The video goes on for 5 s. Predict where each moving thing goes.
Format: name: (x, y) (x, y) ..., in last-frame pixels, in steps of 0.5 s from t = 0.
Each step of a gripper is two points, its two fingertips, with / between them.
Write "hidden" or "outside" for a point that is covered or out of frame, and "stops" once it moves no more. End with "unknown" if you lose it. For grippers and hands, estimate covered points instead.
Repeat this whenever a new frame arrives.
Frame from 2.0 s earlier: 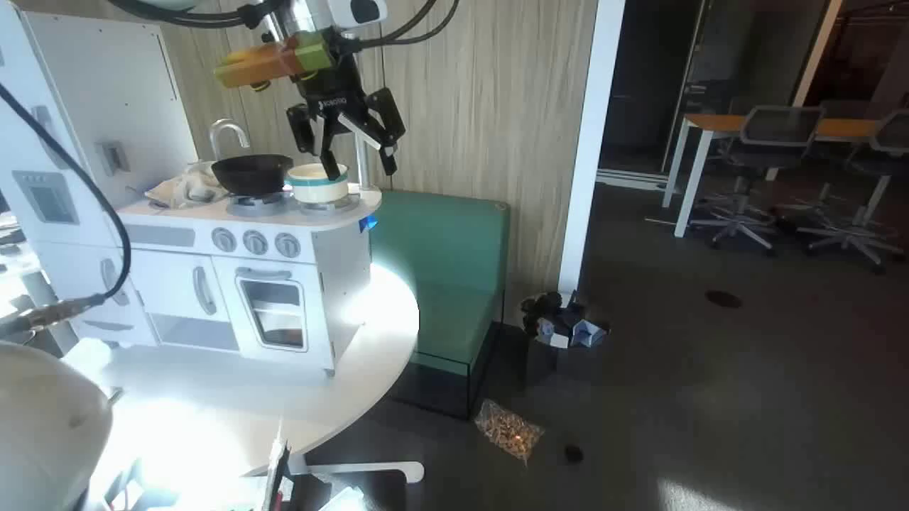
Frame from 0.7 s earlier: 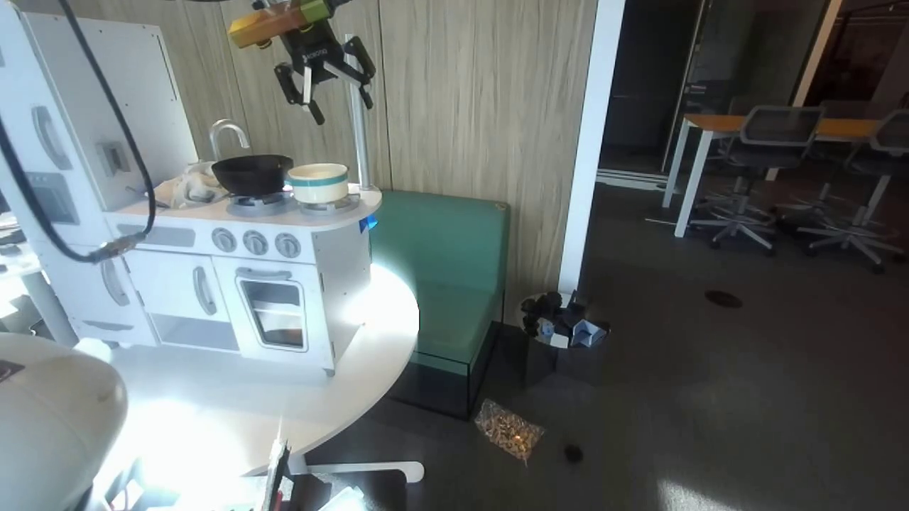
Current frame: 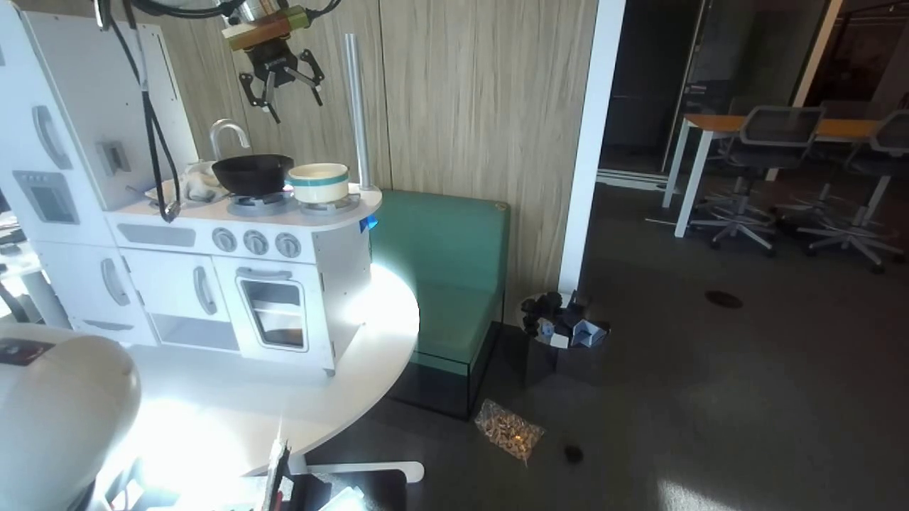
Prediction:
black pan: (253, 175) (253, 175) (253, 175) (253, 175) (254, 174) (258, 173) (253, 172) (243, 152) (233, 133) (268, 116) (311, 98)
gripper: (320, 106)/(282, 123) (324, 128)/(291, 144) (309, 145)/(273, 154) (314, 159)/(280, 167) (311, 166)/(289, 171) (303, 172)/(299, 173) (292, 163)/(291, 164) (286, 157)/(284, 157) (274, 126)/(272, 126) (288, 87)/(286, 87) (347, 67)/(345, 68)

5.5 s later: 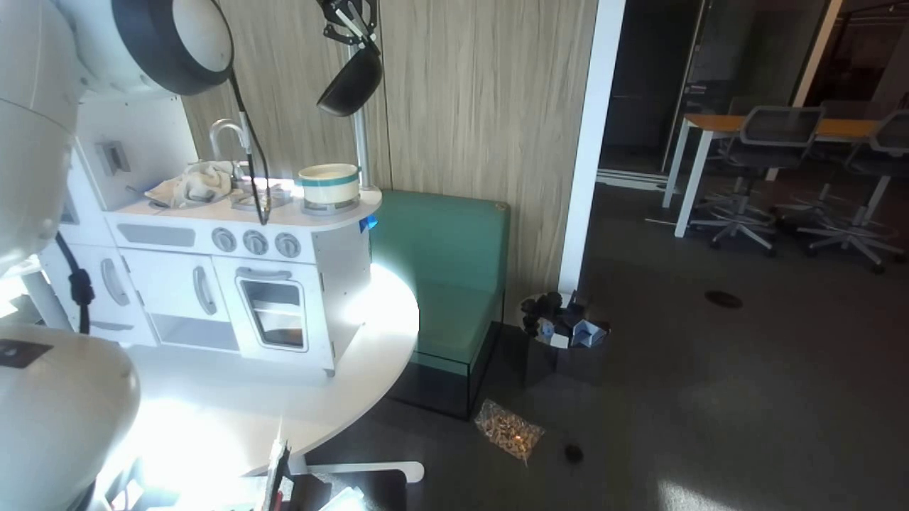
black pan: (351, 82) (367, 108) (370, 112) (364, 115) (356, 118) (347, 114) (341, 107) stops
gripper: (380, 56)/(378, 57) (386, 78)/(385, 80) (386, 82)/(385, 83) (364, 79)/(363, 81) (355, 83)/(355, 85) (350, 73)/(350, 75) (339, 65)/(339, 67) (337, 65)/(337, 67) (335, 60)/(335, 62) stops

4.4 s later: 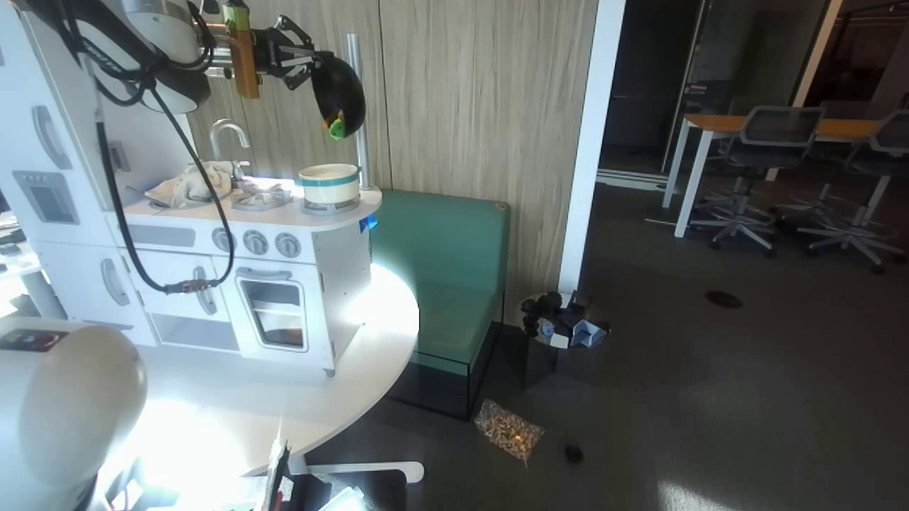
black pan: (339, 98) (341, 101) (334, 101) (327, 102) (290, 108) (256, 124) (240, 141) (238, 153) (242, 164) (248, 167) (251, 170)
green toy food: (337, 129) (333, 157) hidden hidden hidden hidden hidden hidden hidden hidden hidden
orange toy food: (337, 121) (331, 130) (332, 151) (332, 173) stops
gripper: (330, 55)/(330, 57) (331, 61)/(331, 64) (333, 49)/(333, 52) (324, 61)/(324, 63) (298, 63)/(297, 64) (279, 93)/(278, 94) (268, 122)/(266, 123) (271, 135)/(270, 135) (279, 148)/(277, 149) (285, 151)/(283, 152) (289, 154)/(285, 155)

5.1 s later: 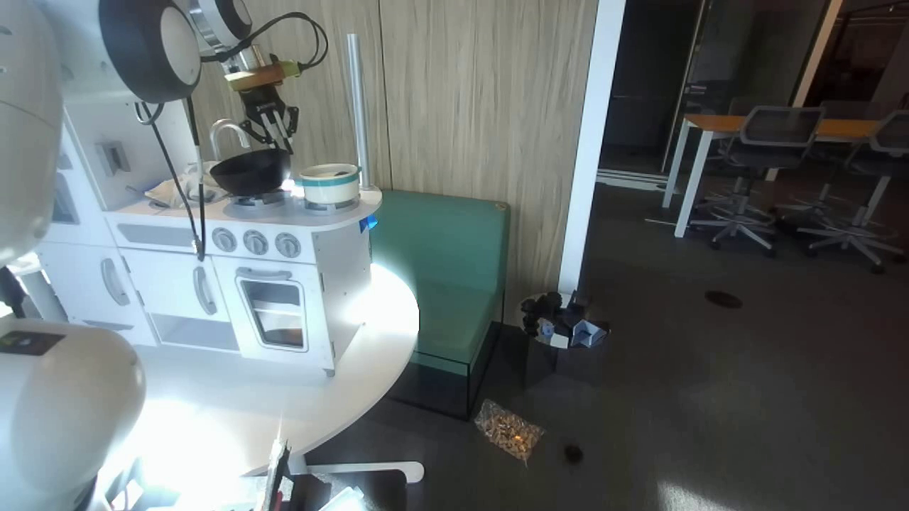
gripper: (292, 155)/(284, 158) (298, 151)/(270, 160) (272, 121)/(234, 133) (229, 125)/(187, 136) (209, 146)/(167, 158) (196, 158)/(157, 170) (128, 180)/(90, 193) (122, 191)/(88, 205) (138, 188)/(107, 204) (147, 187)/(116, 204) (152, 194)/(134, 206)

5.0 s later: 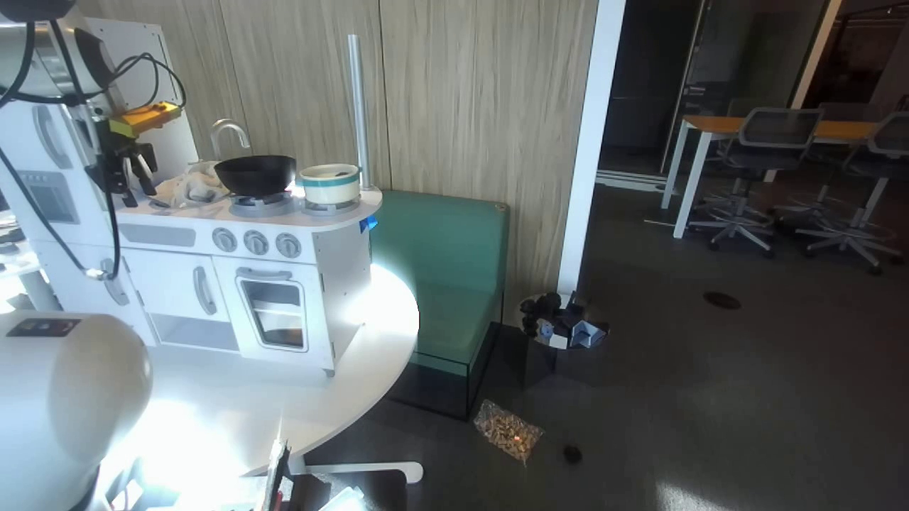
metal spoon: (151, 196) (157, 199) (151, 189) (139, 149) (138, 104) (159, 101) (183, 104) (211, 104) (251, 70) (263, 90) (277, 108)
gripper: (152, 194)/(134, 206) (149, 191)/(145, 194) (138, 174)/(135, 176) (120, 128)/(116, 131) (120, 76)/(115, 78) (141, 70)/(135, 73) (167, 76)/(161, 78) (194, 74)/(188, 76) (234, 43)/(229, 45) (247, 67)/(242, 69) (265, 87)/(261, 88)

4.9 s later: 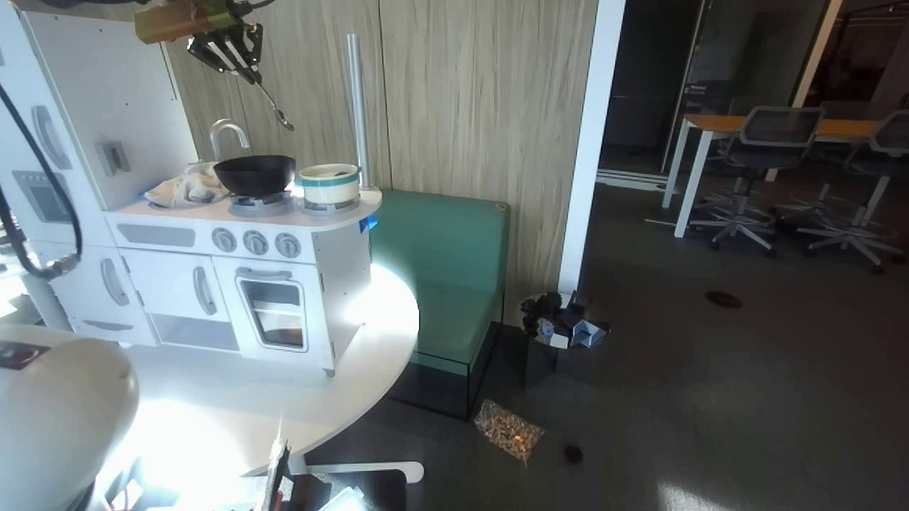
metal spoon: (273, 104) (289, 121) (297, 136) (304, 152) (311, 158) (314, 159) (316, 162) (320, 164) (326, 158) (325, 159) (321, 169)
gripper: (259, 82)/(255, 83) (277, 100)/(273, 101) (285, 116)/(280, 117) (293, 131)/(288, 131) (301, 136)/(297, 136) (305, 128)/(300, 128) (307, 145)/(302, 144) (312, 147)/(307, 147) (319, 127)/(314, 127) (318, 140)/(313, 140) (312, 154)/(308, 153)

